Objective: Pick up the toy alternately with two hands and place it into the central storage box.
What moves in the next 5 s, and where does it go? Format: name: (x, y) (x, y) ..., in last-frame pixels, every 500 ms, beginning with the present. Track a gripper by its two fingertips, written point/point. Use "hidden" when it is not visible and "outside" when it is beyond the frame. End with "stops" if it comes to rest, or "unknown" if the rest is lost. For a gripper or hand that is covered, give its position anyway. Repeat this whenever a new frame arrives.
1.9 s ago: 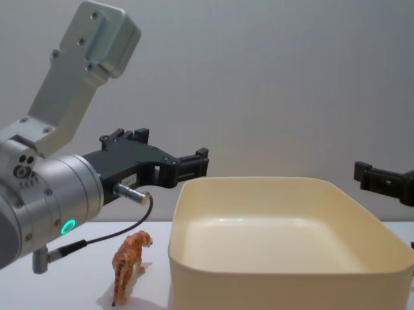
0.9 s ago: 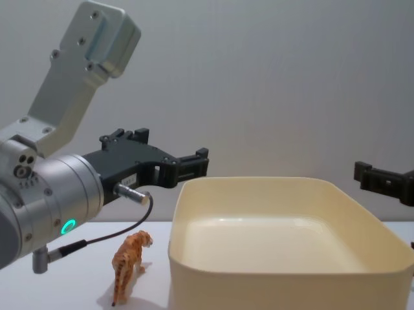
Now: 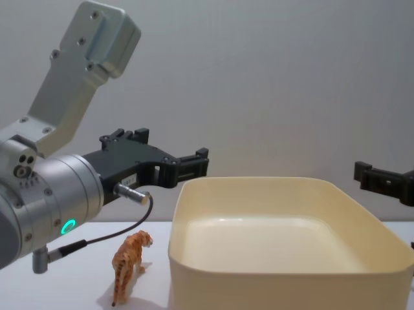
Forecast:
black toy bear: (413, 256) (413, 256) (413, 256) (413, 256) (413, 256) (413, 256) (413, 256) (413, 257) (413, 253) (412, 204) (380, 134)
right gripper: (358, 171)/(413, 149) (362, 172)/(413, 150) outside outside outside outside outside outside outside (404, 205)/(413, 201) (364, 134)/(384, 128)

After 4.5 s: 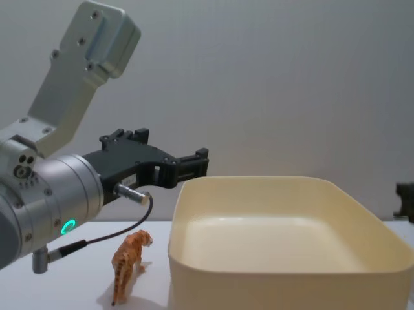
black toy bear: (412, 204) (380, 134) (325, 182) (270, 229) (258, 239) stops
right gripper: (404, 205)/(413, 201) (364, 134)/(384, 128) (336, 147)/(370, 136) (309, 161)/(356, 145) outside outside outside outside outside outside outside

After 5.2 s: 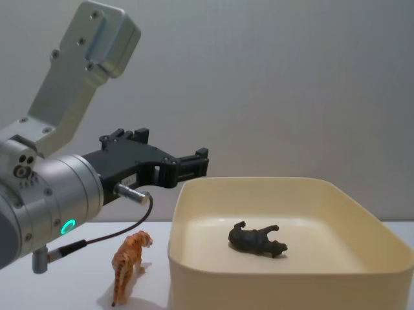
yellow toy sheep: hidden hidden (334, 184) (297, 229) stops
left gripper: (143, 136)/(203, 160) (143, 136)/(203, 160) (143, 136)/(203, 160) (143, 136)/(203, 160) (138, 144)/(199, 166) (125, 168)/(187, 187) (112, 198)/(173, 212) (99, 229)/(159, 238) (99, 240)/(153, 247) (103, 246)/(149, 252) (113, 248)/(142, 253)
right gripper: outside outside (329, 162)/(359, 157) (317, 160)/(361, 154) (354, 161)/(397, 156) (374, 162)/(413, 157) (378, 162)/(413, 157) (383, 162)/(413, 157) stops

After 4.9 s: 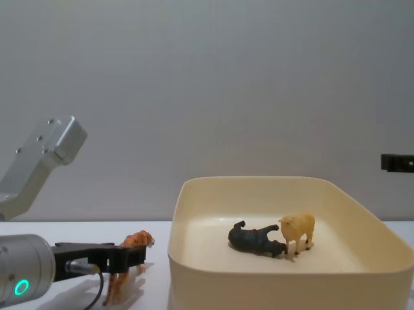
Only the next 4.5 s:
yellow toy sheep: (298, 230) (298, 230) (298, 230) (298, 230) (298, 230) (298, 230) (304, 234) (319, 243) (322, 245) (322, 245)
orange striped toy tiger: (128, 260) (126, 254) (125, 213) (138, 155) (175, 130) (218, 130) (253, 165) (279, 246) (284, 264) (283, 264)
left gripper: (112, 249)/(142, 254) (117, 244)/(139, 247) (119, 203)/(138, 207) (131, 146)/(150, 150) (168, 121)/(186, 126) (212, 120)/(228, 125) (244, 123)/(261, 133) (257, 128)/(283, 145) (260, 130)/(290, 151) (261, 130)/(292, 152)

